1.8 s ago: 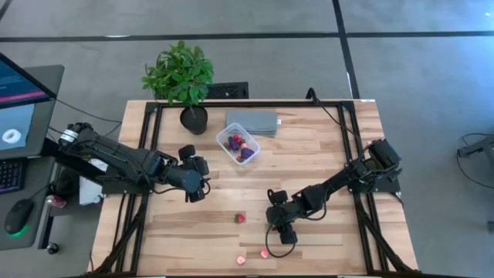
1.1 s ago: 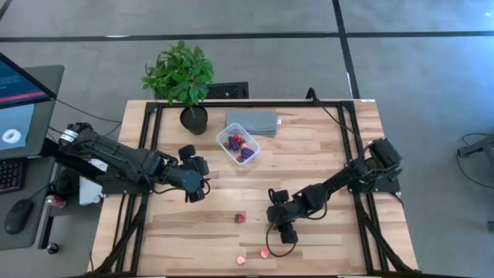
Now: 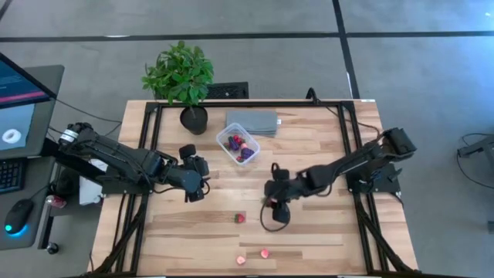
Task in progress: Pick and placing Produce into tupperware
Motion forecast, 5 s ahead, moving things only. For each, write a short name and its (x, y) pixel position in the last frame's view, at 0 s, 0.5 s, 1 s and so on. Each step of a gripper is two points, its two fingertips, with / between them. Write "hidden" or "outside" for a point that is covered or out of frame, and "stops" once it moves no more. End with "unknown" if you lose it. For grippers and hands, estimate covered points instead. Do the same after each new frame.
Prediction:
red strawberry: hidden (267, 163) (270, 138) (263, 128) (251, 130) (238, 131) (236, 133) (238, 136) stops
robot's left gripper: (208, 167)/(210, 177) (208, 164)/(210, 175) (208, 162)/(211, 172) (208, 161)/(211, 171) (208, 159)/(212, 168) (208, 155)/(213, 164) stops
robot's right gripper: (265, 206)/(266, 197) (263, 167)/(265, 159) (268, 141)/(271, 132) (263, 126)/(267, 118) (244, 129)/(248, 122) (231, 134)/(234, 128) (231, 136)/(235, 130) (234, 140)/(238, 134) stops

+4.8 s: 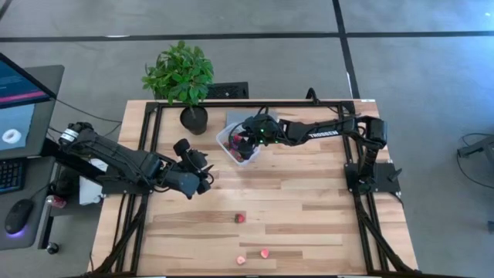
robot's left gripper: (208, 155)/(213, 164) (207, 156)/(212, 165) (208, 156)/(212, 166) (214, 162)/(217, 173) (218, 164)/(220, 174) (226, 169)/(227, 180) (230, 199)/(229, 209) (238, 204)/(235, 214) (242, 212)/(240, 222) (241, 209)/(240, 218) (244, 215)/(242, 224)
robot's right gripper: (234, 143)/(239, 135) (236, 151)/(240, 141) (255, 163)/(257, 152) (271, 174)/(273, 162) (283, 186)/(285, 173) (283, 183)/(286, 172) (279, 180)/(281, 170) (279, 180)/(281, 170) (280, 182)/(281, 171) stops

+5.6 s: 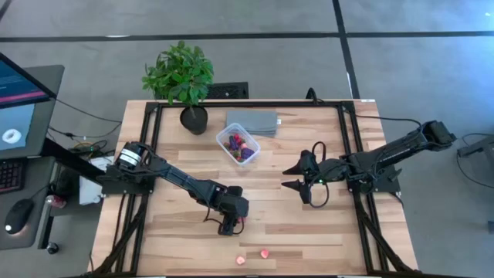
red strawberry: (239, 219) (239, 219) (245, 212) (250, 197) (246, 173) (239, 155) (239, 141) stops
robot's left gripper: (241, 213)/(238, 222) (241, 214)/(239, 222) (245, 212)/(244, 220) (255, 196)/(255, 203) (248, 171)/(249, 179) (238, 154)/(240, 161) (235, 136)/(237, 142) (237, 136)/(239, 143) (241, 137)/(242, 144) (240, 135)/(242, 146) (234, 159)/(233, 170)
robot's right gripper: (282, 184)/(283, 173) (282, 184)/(283, 173) (282, 184)/(283, 173) (282, 185)/(283, 174) (282, 185)/(283, 174) (282, 185)/(283, 174) (281, 183)/(282, 172) (279, 176)/(282, 166) (279, 173)/(283, 164) (279, 173)/(283, 164) (287, 197)/(289, 188)

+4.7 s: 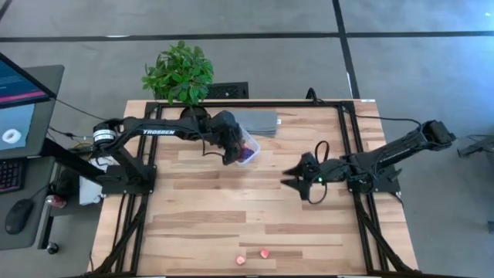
robot's left gripper: (240, 141)/(241, 152) (232, 173)/(230, 185) (221, 184)/(219, 196) (219, 211)/(217, 224) (226, 228)/(226, 242) (239, 251)/(238, 265) (241, 250)/(239, 264) stops
robot's right gripper: (280, 181)/(283, 172) (289, 201)/(291, 192) (293, 227)/(293, 217) (286, 221)/(287, 211) (290, 209)/(290, 198) (300, 199)/(299, 188) (301, 197)/(301, 185) stops

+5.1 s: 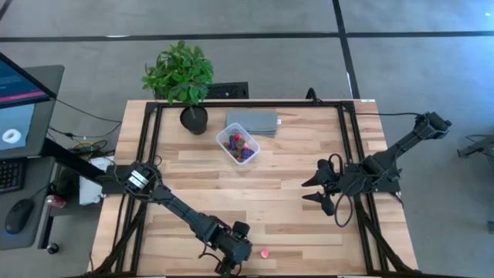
robot's left gripper: (245, 251)/(239, 263) (244, 252)/(239, 263) (243, 253)/(240, 262) (243, 248)/(242, 254) (250, 220)/(250, 226) (250, 182)/(250, 188) (244, 152)/(244, 158) (241, 141)/(241, 146) (242, 140)/(242, 146) (244, 142)/(244, 148) (242, 139)/(242, 149)
robot's right gripper: (303, 197)/(303, 185) (303, 197)/(303, 185) (303, 197)/(303, 185) (303, 197)/(303, 185) (302, 197)/(302, 185) (301, 196)/(301, 184) (296, 188)/(299, 178) (287, 193)/(291, 184) stops

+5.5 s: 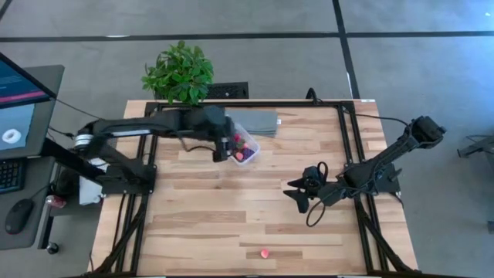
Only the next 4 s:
robot's left gripper: (236, 131)/(237, 143) (220, 143)/(221, 155) (205, 147)/(207, 157) (198, 156)/(198, 165) (194, 161)/(193, 170) (191, 162)/(190, 170) (191, 164)/(190, 172) (190, 170)/(189, 178) (189, 173)/(188, 181)
robot's right gripper: (283, 192)/(288, 183) (282, 187)/(287, 179) (281, 183)/(286, 175) (281, 191)/(285, 182) (281, 192)/(285, 184) (288, 220)/(288, 210) (277, 243)/(275, 230) (268, 253)/(265, 239) (267, 260)/(264, 246)

